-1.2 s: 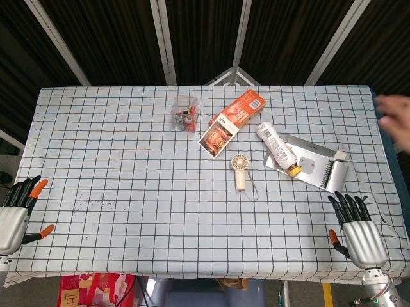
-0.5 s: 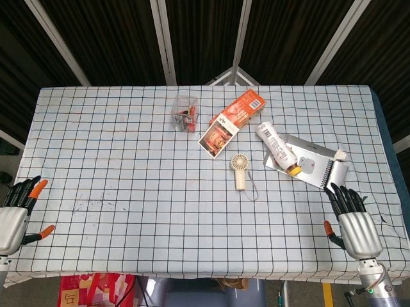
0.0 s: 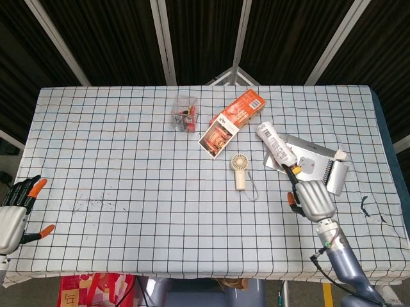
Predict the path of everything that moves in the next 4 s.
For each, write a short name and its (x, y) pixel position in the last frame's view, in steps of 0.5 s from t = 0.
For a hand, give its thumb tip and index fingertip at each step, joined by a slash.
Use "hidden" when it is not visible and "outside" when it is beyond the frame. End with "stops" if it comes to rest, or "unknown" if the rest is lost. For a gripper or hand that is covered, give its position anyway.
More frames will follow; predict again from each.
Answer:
right robot hand: (290, 193)/(283, 165) (260, 188)/(251, 165) (249, 191)/(240, 169) (247, 192)/(238, 170) (248, 192)/(239, 171) (249, 193)/(241, 171) (249, 194)/(241, 171) (249, 195)/(241, 172) (256, 186)/(248, 160)

